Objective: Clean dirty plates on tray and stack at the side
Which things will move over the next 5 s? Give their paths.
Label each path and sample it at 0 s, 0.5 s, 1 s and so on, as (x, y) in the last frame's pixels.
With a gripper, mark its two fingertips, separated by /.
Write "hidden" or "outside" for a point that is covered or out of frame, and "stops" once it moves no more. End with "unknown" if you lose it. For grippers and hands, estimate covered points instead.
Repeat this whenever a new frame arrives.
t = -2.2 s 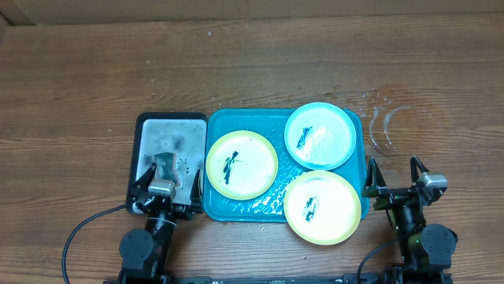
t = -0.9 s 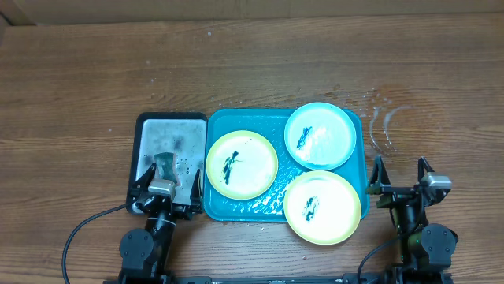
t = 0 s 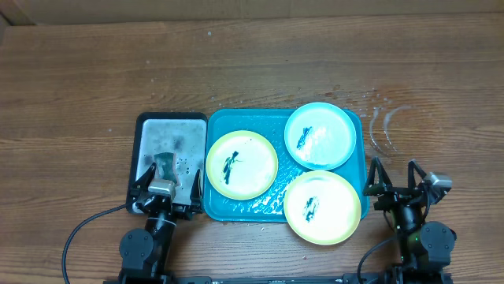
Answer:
robot's left gripper: (156, 165)/(197, 171) (156, 165)/(197, 171) (156, 165)/(197, 171) (156, 165)/(197, 171) (156, 165)/(197, 171) (173, 167)/(211, 178) (163, 129)/(205, 134) (173, 130)/(212, 130) (174, 131)/(212, 131) (174, 130)/(212, 131) (169, 133)/(207, 131)
robot's right gripper: (374, 158)/(410, 162) (389, 155)/(430, 159) (364, 160)/(401, 173) (341, 167)/(372, 185) (338, 169)/(367, 188) (311, 187)/(342, 189) (268, 176)/(303, 169) (254, 160)/(285, 159) (259, 165)/(281, 167) (275, 167)/(278, 168) (279, 170)/(279, 170)

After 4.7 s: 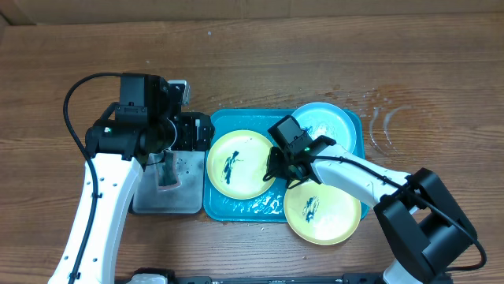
yellow plate with dark streak: (243, 164) (243, 165) (244, 166) (244, 166) (244, 166) (244, 166) (244, 166) (245, 166) (254, 165) stops
green and pink sponge: (166, 170) (166, 170) (166, 170) (167, 171) (168, 172) (169, 173) (171, 168) (172, 160) (202, 148) (237, 156) (254, 161)
robot's left gripper: (174, 130)/(212, 131) (158, 142)/(192, 135) (158, 164)/(182, 156) (158, 174)/(174, 168) (168, 169)/(168, 169) (167, 171)/(167, 171) (170, 170)/(170, 170) (171, 152)/(171, 152) (201, 146)/(201, 146) (237, 155)/(237, 155) (263, 165)/(263, 165)
robot's right gripper: (277, 169)/(278, 169) (280, 172)/(280, 172) (280, 172)/(280, 172) (280, 172)/(280, 172) (280, 172)/(280, 172) (280, 172)/(280, 172) (280, 172)/(280, 172) (281, 171)/(282, 171) (292, 170)/(292, 170) stops

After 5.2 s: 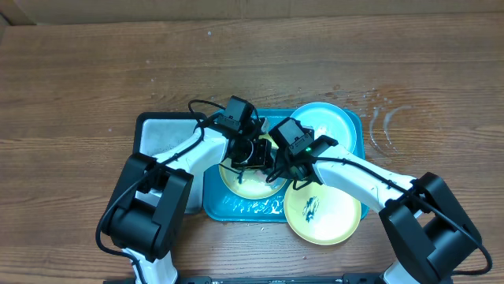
green and pink sponge: (261, 163) (257, 151) (226, 171) (246, 181) (256, 166) (256, 158) (240, 160) (242, 155) (255, 151) (259, 148) (247, 141)
robot's left gripper: (273, 164)/(273, 164) (254, 148)/(255, 148) (223, 167)/(223, 167) (248, 180)/(248, 180) (272, 177)/(272, 177) (253, 149)/(253, 149) (232, 159)/(232, 159) (241, 153)/(241, 153) (264, 149)/(264, 149) (258, 143)/(258, 143) (243, 136)/(243, 136)

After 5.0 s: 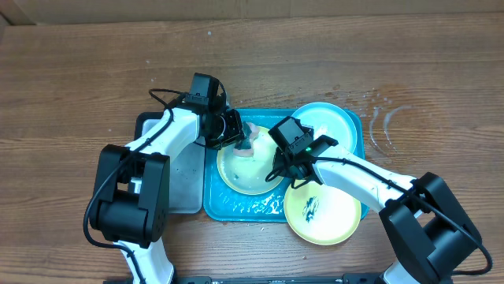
green and pink sponge: (247, 140) (258, 148) (259, 149) (247, 146) (251, 150) (259, 157) (260, 153) (247, 147) (228, 144) (198, 142) (174, 149)
robot's left gripper: (243, 136)/(243, 136) (275, 149)/(275, 149) (255, 144)/(255, 144) (245, 139)/(245, 139) (249, 147)/(249, 147) (264, 150)/(264, 150) (264, 152)/(264, 152) (244, 142)/(244, 142) (241, 139)/(241, 139) (183, 127)/(183, 127) (182, 149)/(183, 149)
robot's right gripper: (288, 167)/(288, 167) (288, 167)/(288, 167) (288, 168)/(288, 168) (288, 167)/(288, 167) (288, 168)/(288, 168) (288, 168)/(288, 168) (288, 167)/(288, 167) (287, 167)/(287, 167) (288, 168)/(288, 168) (285, 168)/(285, 168) (289, 150)/(289, 150)

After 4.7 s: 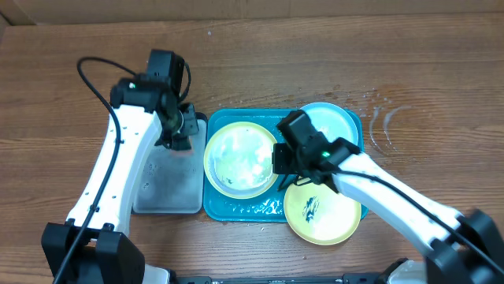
yellow plate with dark streak: (242, 160) (265, 156) (262, 160) (255, 161) (253, 163) (256, 168) (257, 174) (253, 173) (246, 166) stops
green and pink sponge: (181, 144) (169, 153) (188, 147) (226, 151) (238, 160) (240, 170) (247, 180) (250, 185) (241, 179) (236, 177) (247, 181)
robot's left gripper: (181, 134)/(181, 134) (170, 148)/(170, 148) (183, 143)/(183, 143) (239, 145)/(239, 145) (239, 155)/(240, 155) (240, 163)/(240, 163) (251, 180)/(251, 181) (250, 187)/(250, 187) (236, 184)/(236, 184) (220, 172)/(221, 172) (252, 181)/(252, 181)
robot's right gripper: (280, 159)/(280, 159) (306, 151)/(306, 151) (303, 163)/(303, 163) (291, 164)/(291, 164) (289, 164)/(289, 164) (290, 166)/(291, 166) (296, 167)/(296, 167) (284, 166)/(285, 166) (280, 167)/(280, 167) stops

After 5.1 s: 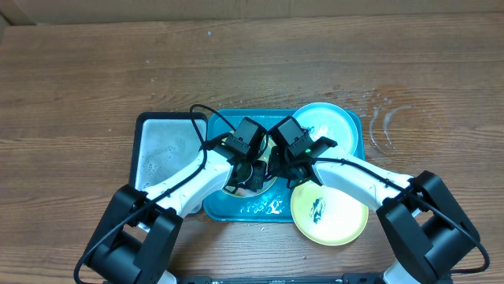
yellow plate with dark streak: (244, 163) (245, 162) (246, 159) (250, 153) (251, 177) (239, 172) (251, 139) (285, 149) (288, 148) (282, 145) (276, 142)
green and pink sponge: (249, 182) (236, 173) (219, 160) (173, 163) (165, 163) (165, 161) (166, 158) (171, 159) stops
robot's left gripper: (253, 180)/(253, 180) (229, 166)/(230, 166) (211, 151)/(211, 151) (160, 154)/(161, 154) (163, 153)/(164, 153) (164, 150)/(164, 150) (165, 148)/(165, 148) (169, 150)/(169, 150) stops
robot's right gripper: (280, 167)/(280, 167) (281, 167)/(281, 167) (280, 168)/(280, 168) (286, 156)/(286, 156) (298, 188)/(298, 188) (275, 186)/(275, 186) (292, 145)/(292, 145) (325, 146)/(325, 146) (328, 137)/(328, 137) (316, 136)/(316, 136) (287, 138)/(287, 138)

